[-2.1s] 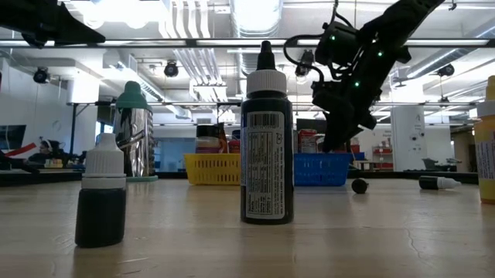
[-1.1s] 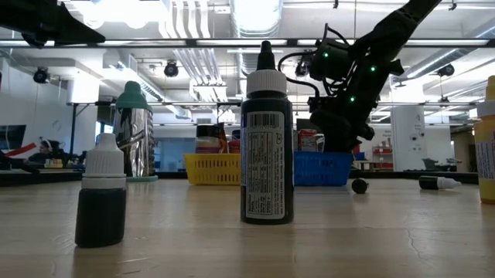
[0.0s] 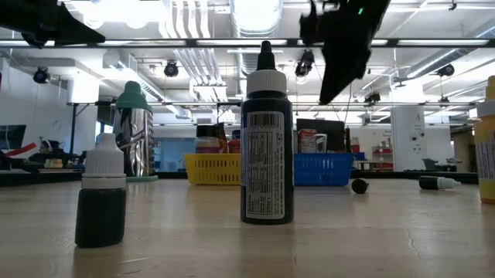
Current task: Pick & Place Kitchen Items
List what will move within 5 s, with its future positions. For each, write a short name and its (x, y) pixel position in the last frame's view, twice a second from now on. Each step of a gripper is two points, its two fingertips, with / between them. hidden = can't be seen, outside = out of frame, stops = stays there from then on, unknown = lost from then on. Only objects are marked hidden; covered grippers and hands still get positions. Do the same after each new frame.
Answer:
small red dropper bottle: hidden hidden hidden hidden hidden hidden hidden hidden (443, 141) (315, 108) (303, 122)
robot's right gripper: (322, 103)/(323, 104) (371, 18)/(370, 26) (463, 19)/(461, 30) outside outside outside outside outside (431, 112)/(429, 116) (310, 83)/(312, 86) (303, 105)/(306, 107)

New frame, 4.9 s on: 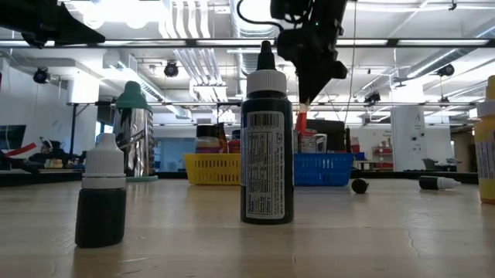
small red dropper bottle: (302, 118) (308, 136) (311, 147) hidden hidden hidden hidden hidden hidden hidden hidden
robot's right gripper: (302, 102)/(305, 104) (309, 126)/(312, 127) (308, 139)/(311, 140) (315, 151)/(318, 151) (318, 155)/(321, 155) (313, 153)/(318, 153) (312, 149)/(318, 150) (337, 134)/(340, 134) (380, 110)/(379, 110) (391, 31)/(391, 33) outside

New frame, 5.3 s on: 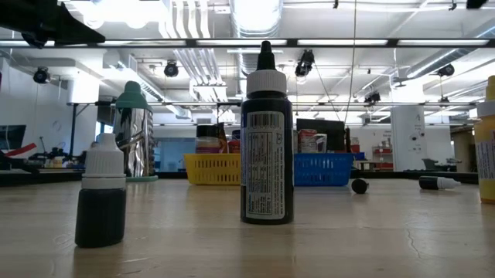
yellow squeeze bottle: (492, 147) (492, 147) (492, 147) (492, 147) (493, 147) (493, 146) (493, 146) (492, 147) (491, 147) (490, 146) (481, 137)
robot's right gripper: outside/(477, 7) outside outside outside (489, 99)/(486, 107) (492, 102)/(491, 104) (493, 100)/(491, 107) outside/(492, 96) outside/(492, 115) outside/(493, 124) (493, 118)/(491, 123)

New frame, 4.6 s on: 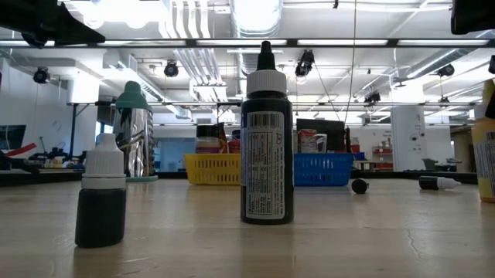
yellow squeeze bottle: (490, 146) (479, 135) (396, 106) (320, 93) (295, 121) (291, 141) (290, 154) hidden hidden hidden hidden
robot's right gripper: (493, 120)/(492, 125) (490, 114)/(487, 119) (395, 80)/(395, 85) (311, 67)/(314, 72) (288, 101)/(293, 103) (286, 136)/(290, 137) (283, 142)/(288, 142) (281, 142)/(290, 142) (280, 119)/(288, 120) (280, 75)/(284, 78) (302, 33)/(302, 35)

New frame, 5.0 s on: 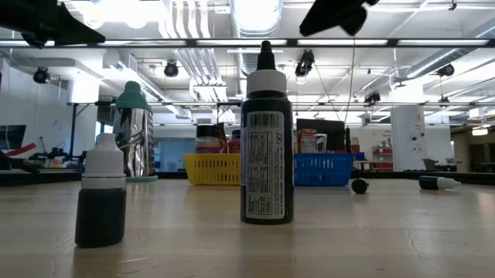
robot's right gripper: (302, 33)/(302, 35) outside (329, 3)/(327, 17) outside outside outside (291, 63)/(302, 88) (268, 69)/(285, 94) (254, 71)/(271, 95) (253, 87)/(272, 107) (261, 102)/(273, 113)

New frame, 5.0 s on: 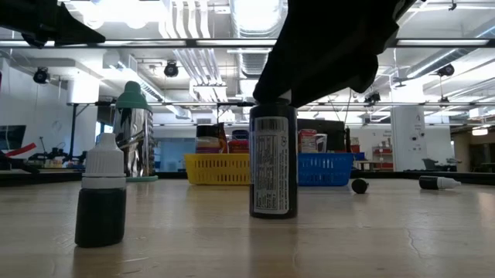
tall dark squeeze bottle: (273, 143) (273, 142) (284, 127) (298, 101) (293, 88) (299, 119) (297, 137) (293, 150) (291, 154) stops
robot's right gripper: (261, 102)/(273, 113) (261, 102)/(271, 111) (266, 102)/(275, 110) (290, 65)/(297, 72) (287, 66)/(294, 69) (293, 101)/(300, 103) (293, 117)/(300, 119) (285, 136)/(292, 137) (280, 137)/(290, 139) (283, 109)/(293, 112) (344, 94)/(347, 98)

